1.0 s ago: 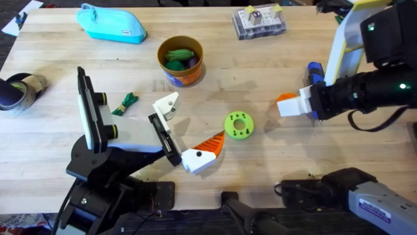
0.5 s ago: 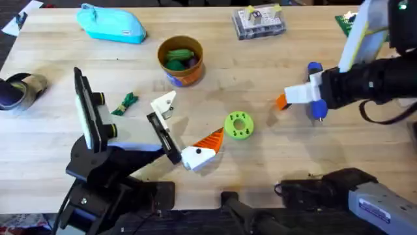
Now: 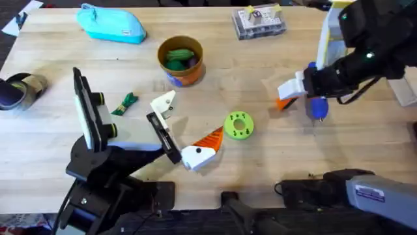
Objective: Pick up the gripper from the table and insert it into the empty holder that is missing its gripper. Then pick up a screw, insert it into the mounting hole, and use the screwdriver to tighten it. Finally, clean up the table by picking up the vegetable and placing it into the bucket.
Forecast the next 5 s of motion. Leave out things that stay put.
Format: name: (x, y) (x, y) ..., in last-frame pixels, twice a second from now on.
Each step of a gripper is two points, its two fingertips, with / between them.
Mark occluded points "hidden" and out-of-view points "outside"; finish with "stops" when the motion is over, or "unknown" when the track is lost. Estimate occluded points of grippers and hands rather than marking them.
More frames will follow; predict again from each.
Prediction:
orange gripper finger piece: (286, 102) (285, 102) (283, 95) (259, 81) (206, 102) (189, 107) (184, 106) (182, 104) (176, 103) (169, 102) (169, 100)
robot's left gripper: (201, 99)/(223, 128) (201, 99)/(223, 128) (201, 99)/(223, 128) (202, 100)/(224, 130) (202, 100)/(224, 130) (202, 100)/(224, 130) (201, 99)/(223, 128) (201, 99)/(223, 128) (200, 99)/(222, 127) (196, 95)/(219, 121) (193, 94)/(218, 118)
robot's right gripper: (282, 99)/(307, 97) (286, 100)/(294, 100) (291, 93)/(291, 93) (269, 81)/(269, 81) (218, 100)/(218, 100) (202, 104)/(202, 104) (198, 102)/(198, 102) (196, 100)/(196, 100) (184, 102)/(184, 102) (177, 97)/(177, 97) (174, 94)/(174, 94)

